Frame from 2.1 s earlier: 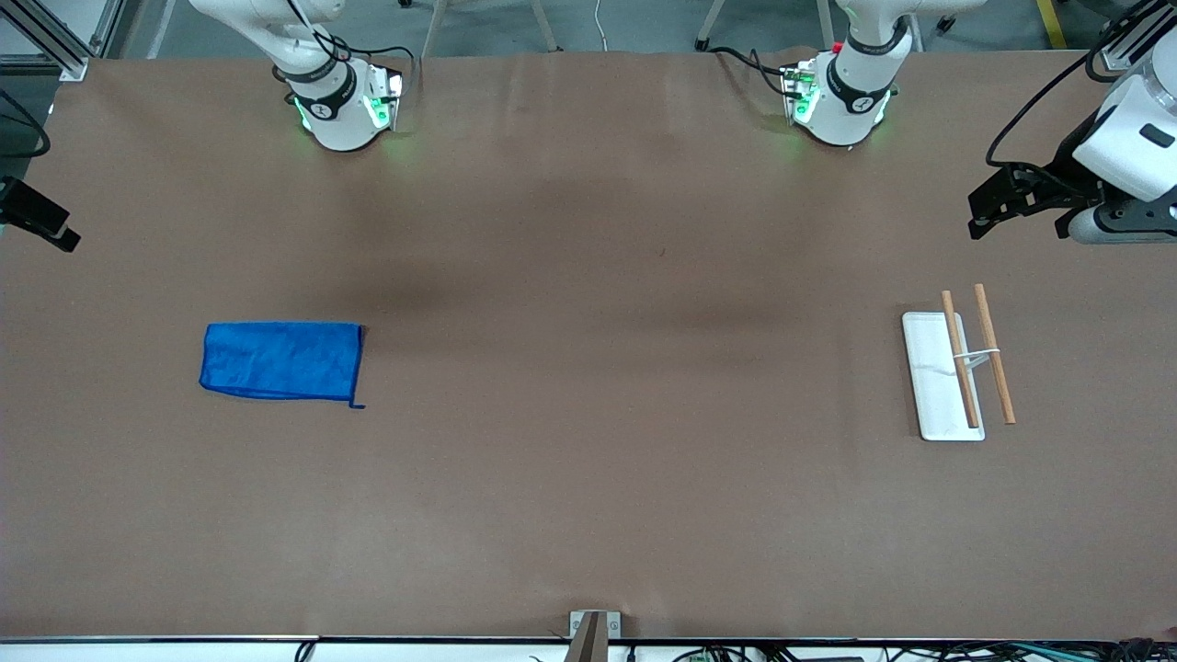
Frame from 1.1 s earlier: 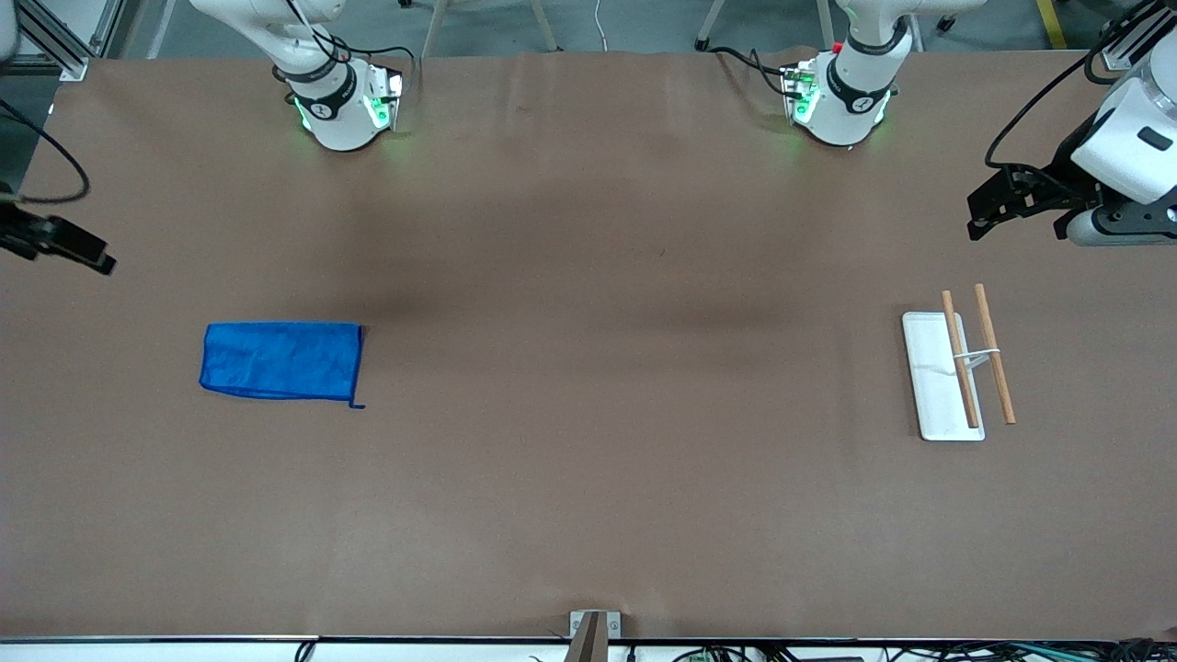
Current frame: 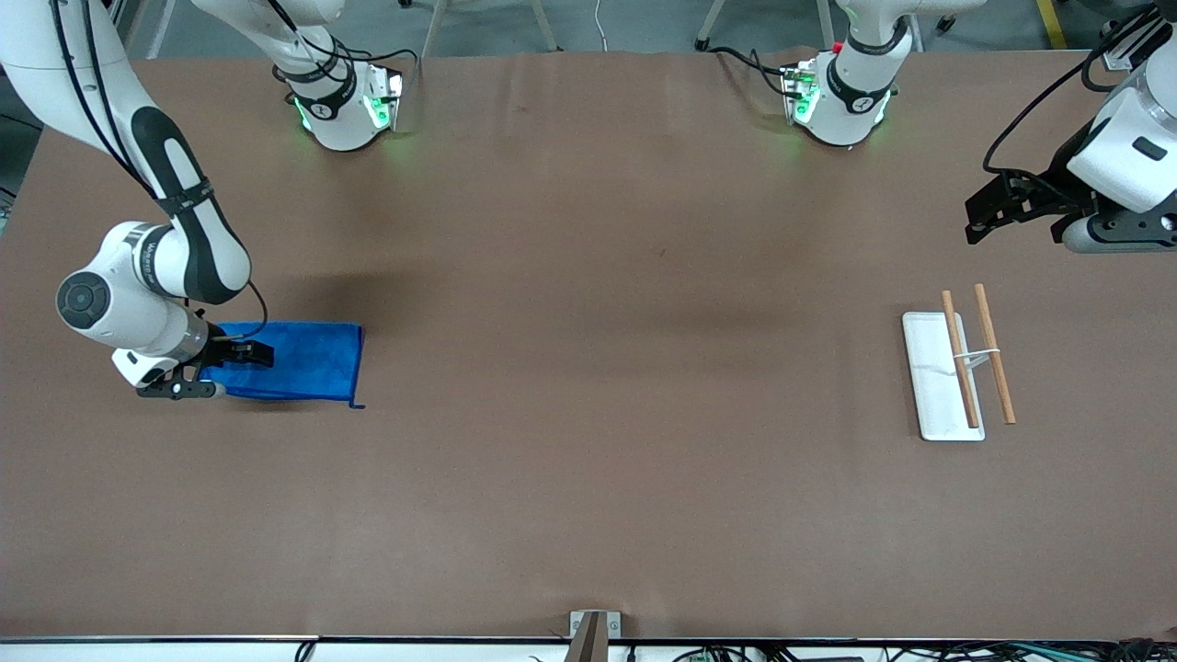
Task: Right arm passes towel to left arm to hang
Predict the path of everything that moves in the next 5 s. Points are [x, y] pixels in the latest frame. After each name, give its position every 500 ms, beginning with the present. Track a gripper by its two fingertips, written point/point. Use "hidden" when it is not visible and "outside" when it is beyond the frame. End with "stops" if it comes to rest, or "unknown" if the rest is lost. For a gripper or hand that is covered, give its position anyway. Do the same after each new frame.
blue towel: [281, 360] [285, 360] [281, 362] [276, 356] [326, 359] [441, 325] [577, 269] [632, 245] [667, 230] [701, 215] [706, 211]
robot's left gripper: [972, 237]/[1049, 237] [972, 237]/[1049, 237] [970, 239]/[1047, 238] [970, 239]/[1047, 239] [970, 239]/[1047, 239] [967, 243]/[1043, 243] [964, 246]/[1040, 246] [944, 247]/[1013, 255] [887, 236]/[943, 256] [810, 220]/[839, 248] [788, 225]/[786, 251]
robot's right gripper: [218, 361]/[265, 361] [237, 359]/[281, 357] [253, 361]/[269, 359] [253, 347]/[256, 347] [283, 357]/[287, 356] [432, 342]/[436, 341] [569, 275]/[572, 274] [647, 222]/[647, 220] [692, 202]/[691, 199] [699, 195]/[697, 192] [701, 191]/[700, 189]

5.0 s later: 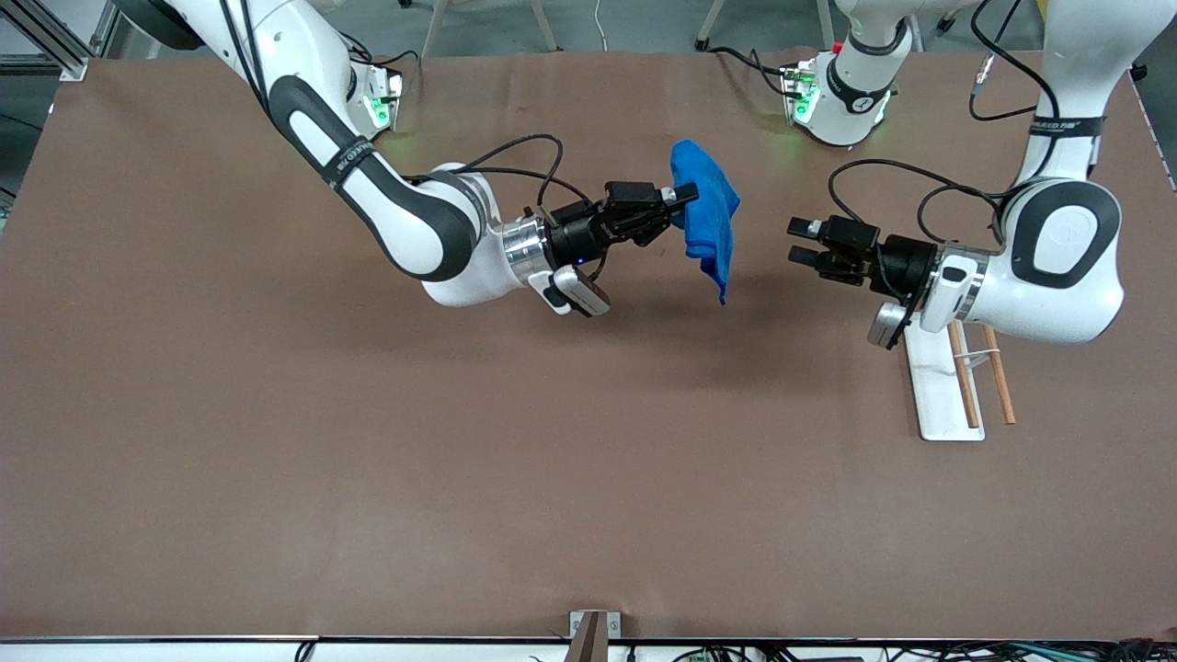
blue towel: [706, 211] [708, 208] [717, 192] [720, 194] [729, 198] [721, 240] [831, 265] [865, 333] [954, 341] [991, 345] [1006, 343]
robot's left gripper: [789, 224]/[789, 250] [764, 237]/[751, 263] [728, 245]/[709, 270] [728, 223]/[714, 241] [759, 216]/[758, 216] [763, 218]/[762, 219] [820, 252]/[820, 252] [926, 301]/[926, 301] [1016, 324]/[1016, 324] [1080, 329]/[1081, 329] [1107, 330]/[1108, 330]
robot's right gripper: [701, 191]/[700, 189] [704, 188]/[703, 185] [714, 174]/[713, 171] [715, 174]/[714, 171] [715, 175]/[714, 172] [678, 233]/[674, 215] [520, 327]/[538, 307] [338, 361]/[375, 356] [163, 343]/[221, 350] [13, 271]/[88, 275] [1, 202]/[76, 215]

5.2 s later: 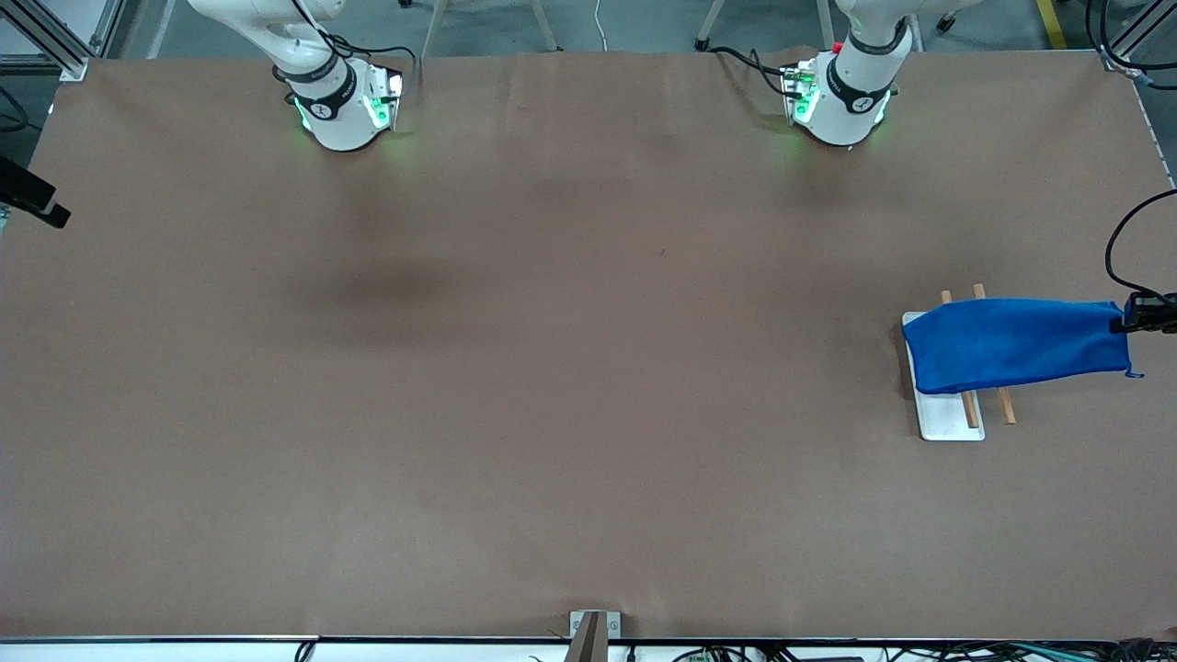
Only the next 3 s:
blue towel: [1012, 342] [993, 345] [975, 347] [958, 349] stops
robot's left gripper: [1109, 331]/[1110, 331] [1071, 341]/[1072, 341] [1042, 332]/[1053, 334] [1031, 339]/[1082, 349] [1010, 318]/[1081, 328] [987, 248]/[1068, 255] [1000, 225]/[1082, 231]

